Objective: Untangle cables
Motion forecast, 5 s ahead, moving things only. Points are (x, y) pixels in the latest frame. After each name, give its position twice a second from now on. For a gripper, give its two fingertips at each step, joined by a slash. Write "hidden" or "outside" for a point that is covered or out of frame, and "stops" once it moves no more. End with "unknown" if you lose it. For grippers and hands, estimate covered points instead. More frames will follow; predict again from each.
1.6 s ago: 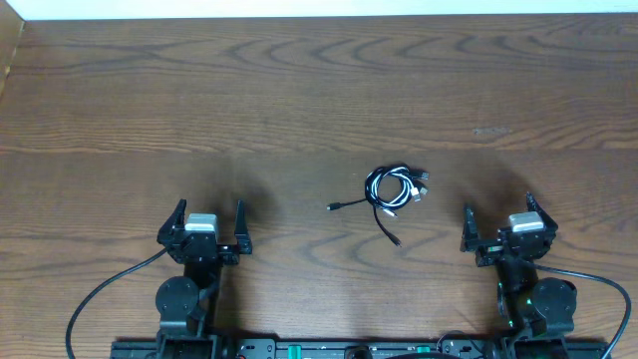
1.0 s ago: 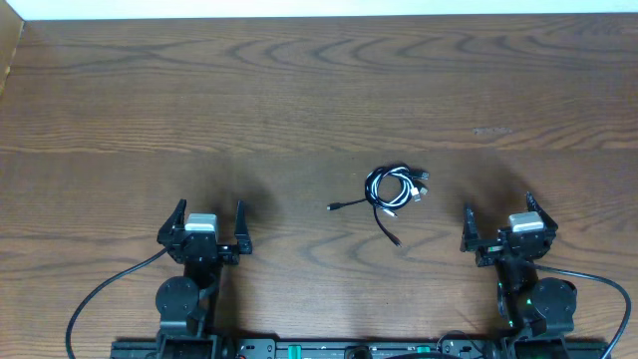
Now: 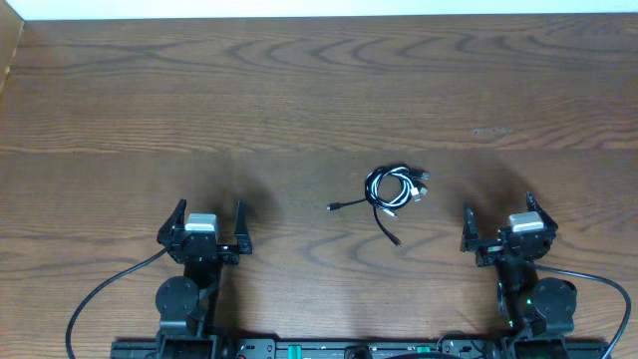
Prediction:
black cable: (385, 194) (385, 194) (385, 194) (385, 194) (385, 194) (385, 194) (388, 198) (394, 203) (379, 211) (397, 218) (391, 223)
white cable: (394, 189) (394, 189) (394, 189) (394, 189) (394, 189) (394, 189) (396, 194) (399, 202) (385, 212) (400, 215) (393, 221)
robot's left gripper: (185, 202)/(239, 204) (190, 208)/(241, 209) (213, 186)/(260, 188) (243, 162)/(289, 162) (272, 132)/(317, 136) (331, 169)/(368, 179) (362, 182)/(395, 197) (373, 195)/(381, 199) (368, 200)/(369, 201) (386, 204)/(387, 204) (382, 206)/(384, 206)
robot's right gripper: (465, 205)/(522, 196) (460, 209)/(513, 203) (445, 205)/(493, 203) (441, 202)/(488, 194) (435, 201)/(480, 195) (434, 203)/(479, 197) (434, 203)/(479, 198) (434, 203)/(479, 198) (431, 204)/(475, 198) (406, 208)/(432, 202) (410, 203)/(413, 202)

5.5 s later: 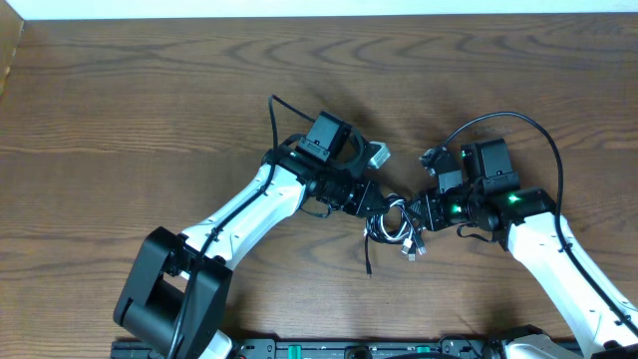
black cable: (390, 224) (389, 225) (381, 220) (372, 215) (368, 213) (369, 213) (370, 213) (371, 214) (372, 214) (366, 214) (359, 211)
white cable: (393, 222) (395, 228) (380, 224) (366, 219) (363, 220) (364, 221) (364, 221) (364, 222) (361, 221) (354, 216) (345, 209)
robot's left gripper: (387, 209)/(388, 209) (391, 213)/(392, 214) (400, 217)/(401, 218) (350, 211)/(351, 211) (341, 211)/(342, 211) (340, 210)/(341, 211) (339, 212)/(341, 212) (340, 211)/(341, 211) (337, 209)/(338, 210) (336, 209)/(338, 210) (309, 189)/(311, 189)
robot's right gripper: (406, 207)/(413, 205) (406, 218)/(419, 213) (409, 220)/(423, 215) (444, 223)/(444, 223) (422, 206)/(465, 225) stops

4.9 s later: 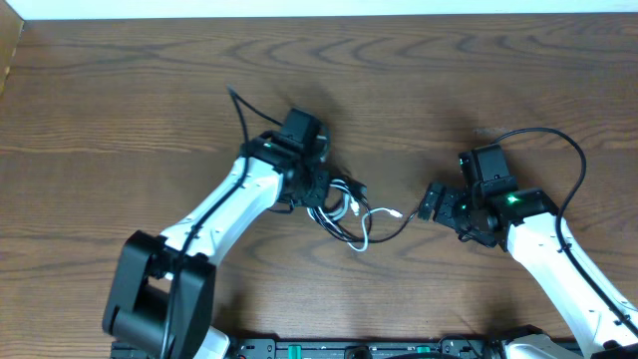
black cable: (357, 209) (366, 218) (366, 220) (366, 221) (366, 221) (366, 221) (364, 222) (362, 222) stops
robot's left gripper: (314, 195)/(316, 195) (332, 191)/(333, 191) (335, 193)/(336, 193) (335, 193)/(336, 193) (334, 194)/(335, 194) (334, 194)/(335, 194) (332, 193)/(333, 194) (330, 193)/(331, 193) stops

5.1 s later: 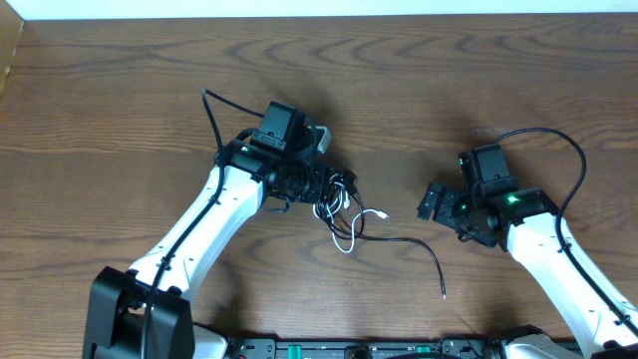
black cable: (358, 221) (357, 222) (357, 222) (375, 228) (385, 226) (392, 217) (400, 218) (390, 226) (394, 224) (395, 224) (393, 229)
white cable: (339, 208) (338, 209) (338, 209) (359, 212) (369, 208) (375, 200) (383, 203) (374, 211) (380, 211) (379, 211) (370, 214)
robot's left gripper: (326, 189)/(328, 189) (325, 190)/(326, 190) (324, 191)/(326, 192) (350, 196)/(352, 196) (361, 194)/(362, 195) (381, 179)/(382, 180) (389, 183)/(389, 184) (379, 187)/(380, 188) (389, 179)/(390, 179) (387, 187)/(388, 187) (334, 201)/(336, 201)
robot's right gripper: (421, 207)/(464, 226) (421, 207)/(464, 226) (421, 207)/(464, 226) (421, 205)/(464, 224) (397, 191)/(435, 197) (387, 190)/(415, 188) (436, 206)/(442, 210) (395, 190)/(414, 191) (389, 197)/(407, 192) (414, 201)/(414, 201) (443, 206)/(477, 220)

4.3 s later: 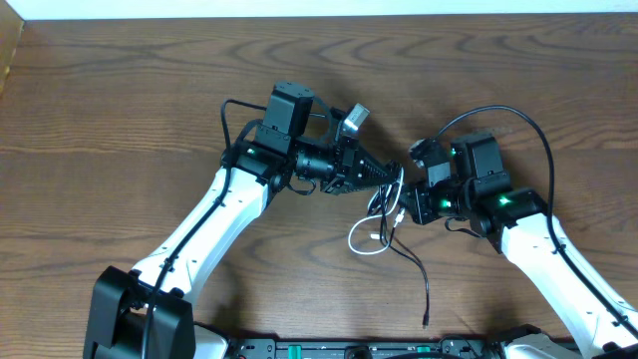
black cable: (396, 222) (393, 227) (391, 232) (389, 236) (382, 236) (370, 226) (361, 218) (356, 216) (353, 216) (359, 214) (370, 211)
white cable: (383, 210) (374, 213) (364, 215) (355, 217) (352, 217) (342, 205) (339, 198) (339, 197) (339, 197) (355, 195) (381, 192)
robot's left gripper: (393, 179)/(393, 178) (332, 206)/(333, 206) (368, 208)/(369, 208) (378, 211)/(379, 211) (324, 198)/(351, 211) (323, 177)/(350, 190) (315, 165)/(343, 178) (335, 157)/(358, 167) (323, 176)/(346, 185) (330, 191)/(334, 192) (377, 185)/(379, 186)
robot's right gripper: (394, 196)/(398, 195) (470, 227)/(475, 229) (393, 191)/(422, 195) (380, 199)/(402, 198) (404, 207)/(434, 209) (406, 208)/(434, 210) (406, 208)/(434, 210) (408, 208)/(437, 210) (409, 208)/(437, 211) (409, 211)/(438, 213) (401, 203)/(434, 205)

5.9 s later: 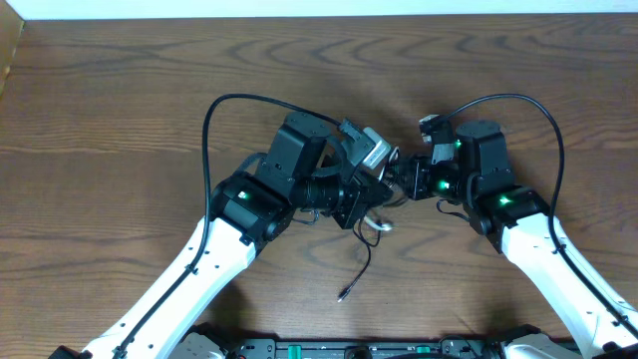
black cable: (377, 207) (363, 217) (356, 218) (355, 214) (356, 216) (356, 216) (350, 214) (343, 212) (337, 209) (343, 213) (349, 217)
white cable: (384, 188) (376, 205) (372, 202) (369, 197) (371, 200) (371, 200) (366, 198) (361, 195) (356, 192) (366, 200) (376, 207)
robot's left gripper: (390, 192)/(391, 194) (355, 162)/(370, 172) (356, 191)/(376, 204) (366, 208)/(385, 222) (366, 217)/(385, 230) (376, 221)/(396, 235) (368, 205)/(393, 220) (363, 209)/(373, 213) (369, 201)/(371, 202) (378, 201)/(380, 201) (394, 211)/(395, 212)
robot's right gripper: (390, 166)/(393, 166) (405, 207)/(405, 207) (395, 200)/(395, 200) (388, 187)/(388, 187) (396, 194)/(396, 194) (396, 194)/(396, 194) (396, 194)/(396, 194) (397, 195)/(397, 195) (393, 190)/(416, 197) (383, 192)/(399, 197) (380, 193)/(394, 197)

